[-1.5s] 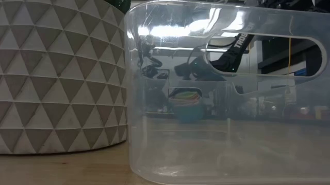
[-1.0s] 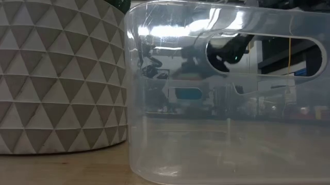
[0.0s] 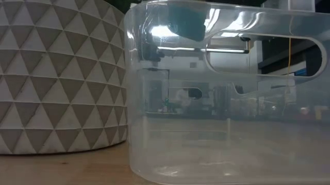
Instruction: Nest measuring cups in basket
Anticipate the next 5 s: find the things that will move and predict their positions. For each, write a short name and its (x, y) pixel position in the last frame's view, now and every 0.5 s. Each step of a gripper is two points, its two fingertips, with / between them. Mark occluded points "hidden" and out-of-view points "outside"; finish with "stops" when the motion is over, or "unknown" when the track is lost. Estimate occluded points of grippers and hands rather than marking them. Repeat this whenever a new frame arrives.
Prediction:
stack of colorful measuring cups: (187, 20) (206, 12) (225, 4) (235, 12) (229, 28) (225, 53) (230, 73) (238, 85) (237, 94) (236, 97) (236, 98)
clear plastic basket: (231, 95) (231, 95) (231, 95) (231, 95) (231, 95) (231, 95) (234, 95) (238, 95) stops
robot's left gripper: (160, 57)/(163, 54) (164, 53)/(166, 49) (166, 50)/(168, 46) stops
robot's right gripper: outside/(165, 4) outside outside (207, 4)/(208, 16) (203, 25)/(204, 37) (201, 43)/(203, 55) (201, 55)/(203, 68) (201, 66)/(204, 79) (201, 71)/(204, 84) stops

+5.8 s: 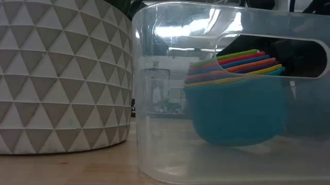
robot's right gripper: (200, 72)/(204, 87) (197, 61)/(204, 90) (209, 61)/(215, 89) (222, 60)/(228, 89) (240, 50)/(244, 78) (245, 47)/(248, 74) (244, 38)/(248, 64) (219, 17)/(226, 40) (194, 29)/(201, 54) (195, 29)/(201, 55) (222, 24)/(226, 43)

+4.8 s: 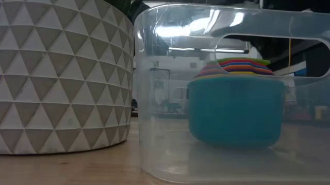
robot's left gripper: (165, 51)/(168, 47) (161, 32)/(163, 28) (154, 14)/(154, 8) (154, 14)/(154, 8) (154, 14)/(154, 8) (153, 2)/outside outside outside (77, 12)/(72, 6) (84, 29)/(80, 24) (89, 44)/(85, 41)
robot's right gripper: (205, 10)/(209, 34) (236, 51)/(240, 66) (236, 69)/(241, 78) (236, 83)/(241, 91) (234, 82)/(239, 90) (223, 37)/(226, 49) outside outside stops

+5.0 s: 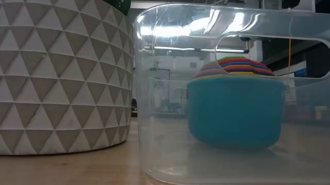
robot's right gripper: outside outside outside (283, 8)/(283, 8) (275, 21)/(275, 21) (273, 31)/(273, 32) (271, 26)/(271, 26) (263, 41)/(263, 41) (263, 43)/(263, 43) stops

